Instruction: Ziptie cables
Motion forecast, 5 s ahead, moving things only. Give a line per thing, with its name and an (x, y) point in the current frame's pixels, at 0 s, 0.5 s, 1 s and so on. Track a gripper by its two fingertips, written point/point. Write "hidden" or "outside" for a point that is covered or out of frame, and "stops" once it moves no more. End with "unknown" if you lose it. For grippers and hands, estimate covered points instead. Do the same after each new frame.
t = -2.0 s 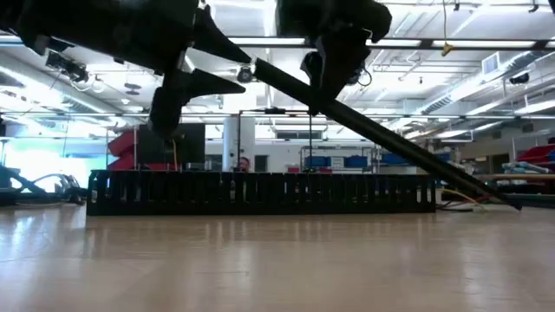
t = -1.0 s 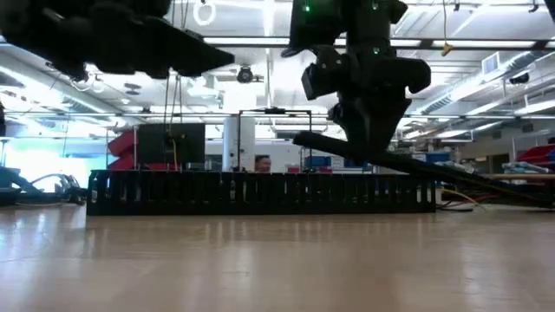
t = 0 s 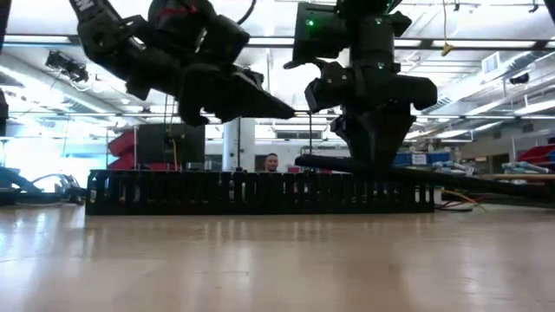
long black duct cover: (445, 179) (441, 179) (423, 166) (414, 166) (414, 160) (414, 162) (415, 163) (417, 165) (424, 166) stops
left gripper: (293, 116)/(295, 112) (304, 140)/(307, 135) (306, 137)/(309, 132) (306, 136)/(309, 132) (304, 142)/(306, 137) (303, 150)/(305, 145) (302, 157)/(304, 152) stops
right gripper: (362, 181)/(381, 184) (360, 181)/(378, 184) (348, 165)/(366, 166) (344, 166)/(363, 165) (343, 166)/(362, 165) (343, 169)/(361, 169) (343, 172)/(361, 173) (343, 174)/(360, 176) (344, 174)/(360, 176) stops

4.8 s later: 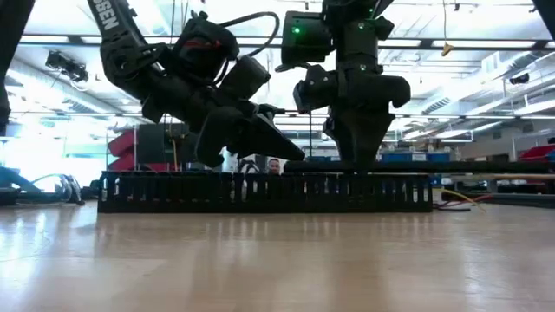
long black duct cover: (428, 166) (427, 166) (427, 167) (431, 172) (432, 172) (436, 173) (437, 173) (437, 173) (437, 173) (437, 173) (433, 175)
left gripper: (303, 160)/(305, 155) (303, 160)/(305, 155) (302, 161)/(305, 156) (300, 165)/(303, 159) (300, 165)/(303, 160) (303, 169)/(305, 164) stops
right gripper: (349, 174)/(362, 176) (346, 174)/(361, 176) (343, 175)/(359, 177) (343, 179)/(356, 182) (343, 180)/(357, 182) (345, 181)/(360, 183) (345, 181)/(360, 184) (340, 173)/(356, 172) (353, 163)/(365, 163) (375, 161)/(382, 162) (371, 151)/(375, 150)

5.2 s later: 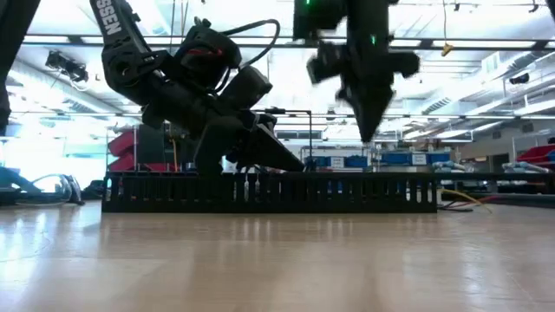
left gripper: (302, 172)/(304, 167) (301, 172)/(304, 167) (301, 172)/(304, 167) (291, 167)/(295, 162) (258, 168)/(266, 162) (229, 175)/(239, 170) (224, 160)/(235, 156) (232, 147)/(239, 143) (238, 154)/(241, 150) (235, 172)/(238, 169) (227, 190)/(239, 185)
right gripper: (364, 143)/(368, 142) (378, 128)/(382, 127) (397, 172)/(401, 172) stops

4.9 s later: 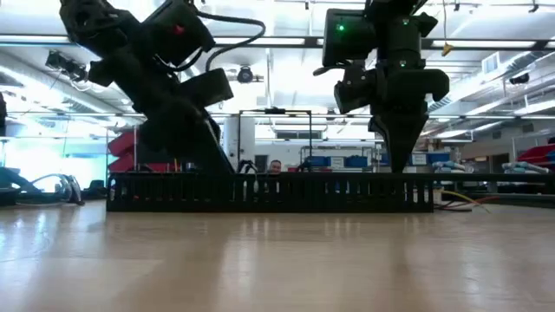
black slotted cable duct: (270, 192) (270, 192) (268, 192) (270, 192) (271, 192) (268, 191) (265, 191) (262, 192) (260, 192) stops
long black duct cover: (428, 177) (428, 177) (428, 177) (403, 176) (379, 176) (361, 175) (345, 176) (330, 176) (322, 176) (316, 176) (317, 176)
left gripper: (229, 188)/(240, 183) (220, 199)/(236, 192) (219, 202)/(233, 194) (219, 201)/(232, 194) (219, 201)/(232, 194) (220, 200)/(231, 194) (219, 201)/(231, 195) (218, 202)/(230, 195) (206, 201)/(225, 194) (194, 198)/(219, 190) (173, 194)/(194, 186)
right gripper: (395, 173)/(400, 173) (395, 173)/(400, 173) (395, 173)/(400, 173) (365, 173)/(370, 173) (343, 160)/(348, 160) (338, 146)/(343, 146) (346, 160)/(351, 160) (354, 173)/(359, 173) (346, 173)/(351, 173) (339, 173)/(344, 173) (340, 173)/(346, 173)

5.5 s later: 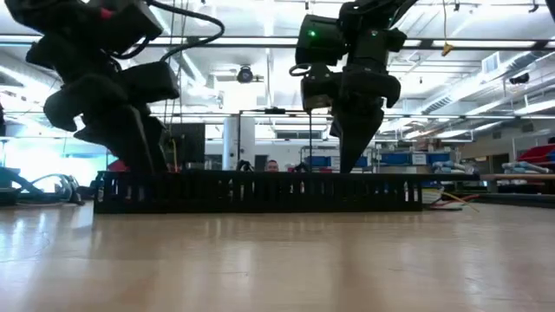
black slotted cable duct: (258, 192) (258, 192) (259, 192) (260, 192) (266, 190) (264, 191) (266, 192) (271, 191) stops
long black duct cover: (317, 176) (317, 176) (319, 176) (322, 176) (324, 174) (313, 175) (309, 174) stops
left gripper: (153, 190)/(169, 183) (147, 203)/(161, 195) (143, 211)/(155, 202) (143, 211)/(154, 202) (152, 206)/(163, 199) (150, 208)/(161, 201) (150, 209)/(161, 201) (154, 208)/(164, 199) (157, 206)/(168, 198) (146, 199)/(166, 191) (136, 197)/(156, 188)
right gripper: (342, 173)/(347, 173) (342, 173)/(347, 173) (342, 173)/(347, 173) (339, 173)/(345, 173) (320, 155)/(326, 156) (299, 169)/(305, 170) (280, 171)/(286, 172) (280, 171)/(285, 172) (283, 170)/(288, 172) stops

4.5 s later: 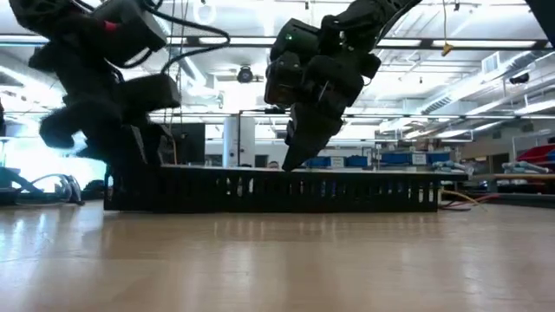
black slotted cable duct: (271, 192) (274, 192) (276, 192) (277, 192) (280, 192) (284, 192) (284, 192) (284, 192) (288, 192) stops
left gripper: (146, 199)/(166, 191) (136, 197)/(156, 188) (144, 180)/(159, 173) (160, 165)/(170, 160) (149, 183)/(162, 177) (138, 202)/(154, 194) (124, 215)/(146, 205) (128, 213)/(140, 205) (132, 213)/(143, 205) stops
right gripper: (283, 170)/(288, 172) (284, 170)/(290, 172) (285, 171)/(291, 172) (287, 171)/(293, 172) (290, 171)/(296, 172) (293, 172)/(299, 172) (294, 172)/(300, 172) (293, 172)/(299, 172) (276, 165)/(281, 167) (276, 166)/(281, 168) (268, 170)/(274, 171)

